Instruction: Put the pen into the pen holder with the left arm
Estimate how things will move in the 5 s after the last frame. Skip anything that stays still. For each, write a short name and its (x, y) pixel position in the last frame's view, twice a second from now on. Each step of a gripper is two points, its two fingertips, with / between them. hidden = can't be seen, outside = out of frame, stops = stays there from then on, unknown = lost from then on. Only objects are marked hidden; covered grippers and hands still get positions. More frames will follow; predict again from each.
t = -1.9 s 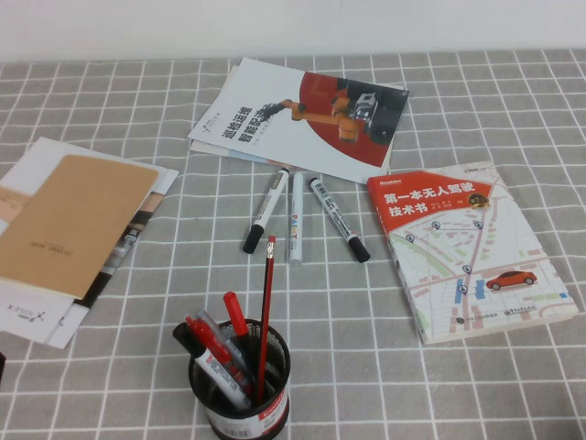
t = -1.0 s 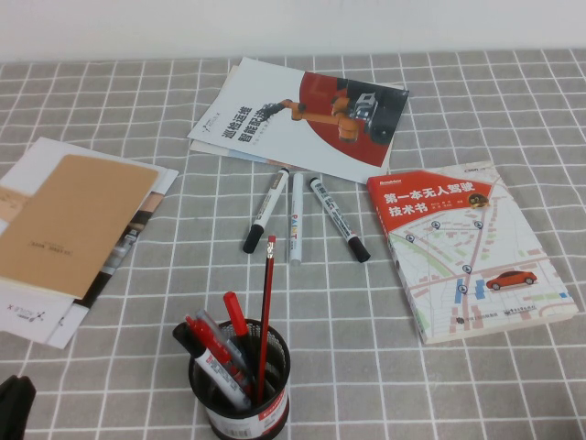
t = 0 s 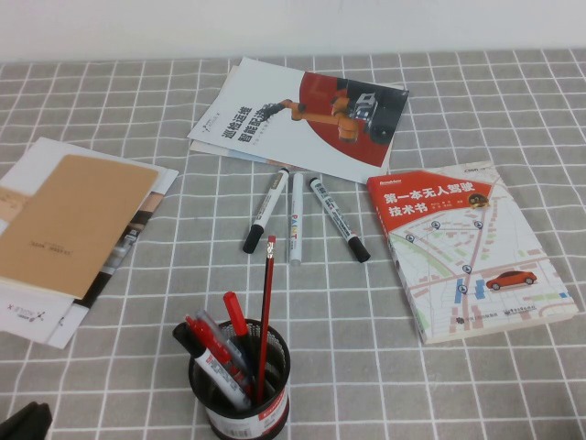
white marker with black cap: (266, 211) (266, 211) (266, 211) (266, 211) (266, 211) (266, 211) (266, 211) (266, 211) (265, 210) (258, 190) (246, 93)
robot's left gripper: (42, 420)/(42, 421) outside (13, 302)/(13, 302) (104, 205)/(104, 205) (177, 166)/(177, 166) (262, 192)/(262, 192) (275, 179)/(278, 181) (259, 185)/(279, 196) (257, 200)/(276, 211) (262, 204)/(269, 208) (256, 97)/(265, 101)

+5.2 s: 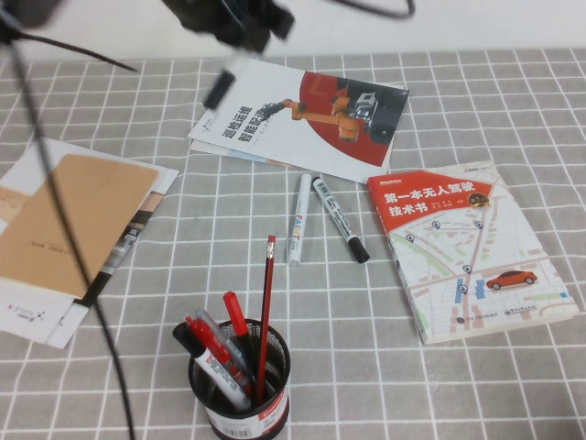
white marker with black cap: (242, 55) (167, 75) (66, 174) (43, 263) (49, 284) (61, 293) (120, 310) (209, 317) (240, 321) (252, 335) (273, 367)
robot's left gripper: (246, 35)/(256, 39) (168, 59)/(181, 64) (64, 168)/(80, 174) (45, 268)/(60, 273) (35, 261)/(50, 265) (62, 293)/(74, 298) (123, 302)/(134, 308) (210, 307)/(219, 314) (241, 313)/(250, 320) (251, 326)/(260, 333) (240, 316)/(267, 339)

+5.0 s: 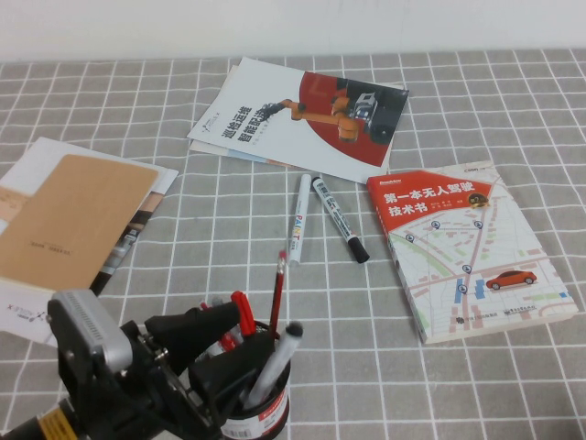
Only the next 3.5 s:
robot's left gripper: (240, 316)/(267, 339) (206, 284)/(207, 285) (38, 268)/(39, 268) outside outside outside outside outside

